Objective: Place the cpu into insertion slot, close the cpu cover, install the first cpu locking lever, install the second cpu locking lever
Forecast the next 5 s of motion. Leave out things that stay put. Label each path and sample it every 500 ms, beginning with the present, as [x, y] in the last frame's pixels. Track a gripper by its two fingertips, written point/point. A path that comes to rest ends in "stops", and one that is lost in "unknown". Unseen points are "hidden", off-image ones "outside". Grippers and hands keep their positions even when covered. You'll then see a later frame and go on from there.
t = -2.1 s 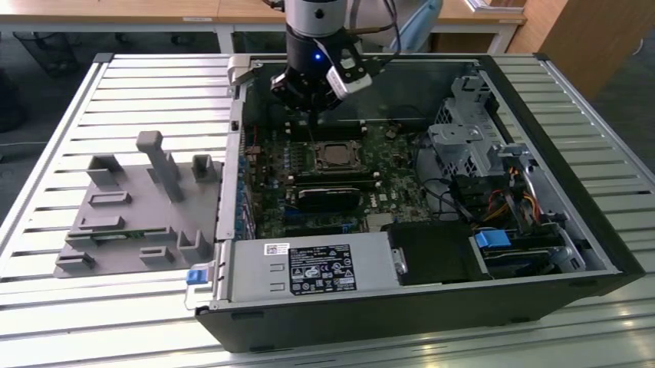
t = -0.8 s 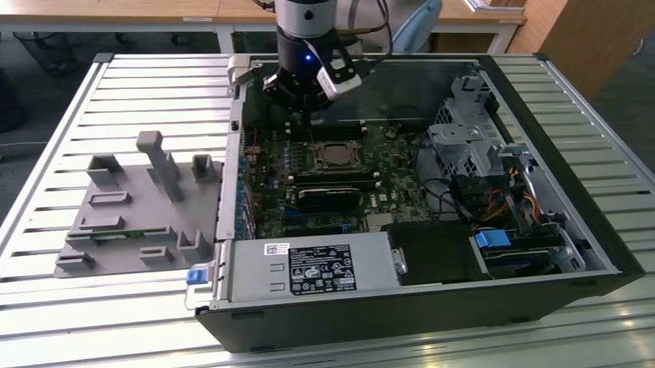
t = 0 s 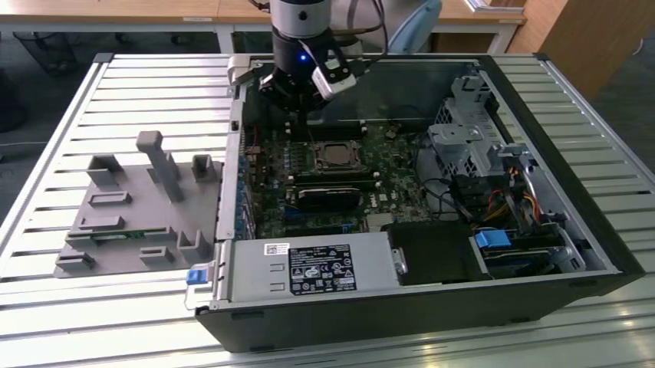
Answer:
first metal CPU locking lever: [311, 131] [311, 131] [311, 131] [312, 131] [312, 131] [315, 130] [330, 134] stops
gripper: [302, 133]/[302, 133] [300, 132]/[299, 132] [298, 130]/[298, 130] [298, 129]/[298, 129] [302, 129]/[302, 129] [309, 129]/[309, 129] [320, 129]/[320, 129] stops

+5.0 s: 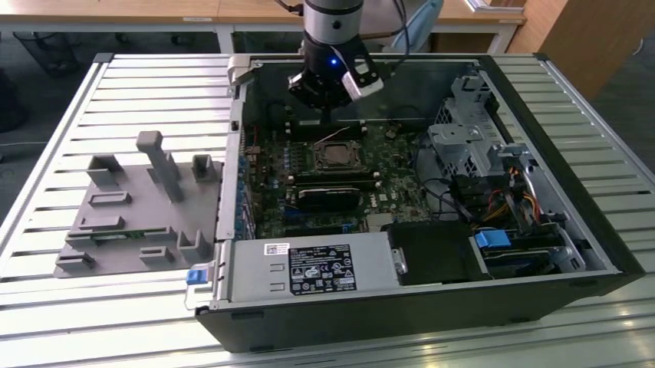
gripper: [325, 127]/[324, 127] [326, 128]/[326, 128] [327, 131]/[327, 131] [328, 132]/[328, 132] [330, 132]/[330, 132] [332, 133]/[332, 133] [334, 134]/[333, 134] [335, 134]/[335, 134] [338, 135]/[337, 135] stops

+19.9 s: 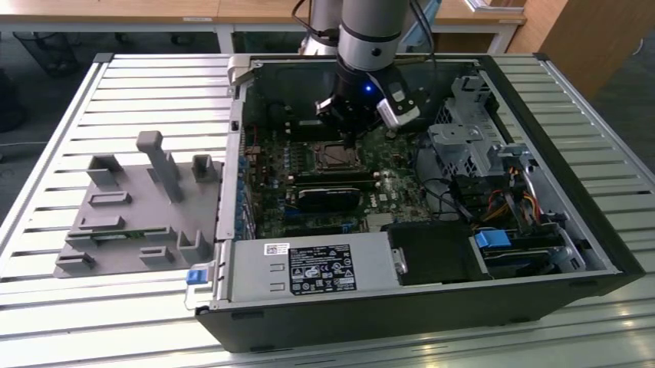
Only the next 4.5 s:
gripper: [348, 151]/[348, 151] [348, 153]/[348, 153] [349, 158]/[349, 158] [350, 161]/[350, 161] [350, 158]/[349, 158] [350, 162]/[350, 162] [344, 163]/[344, 163] [339, 165]/[339, 165] [335, 166]/[335, 166] [334, 168]/[334, 168]

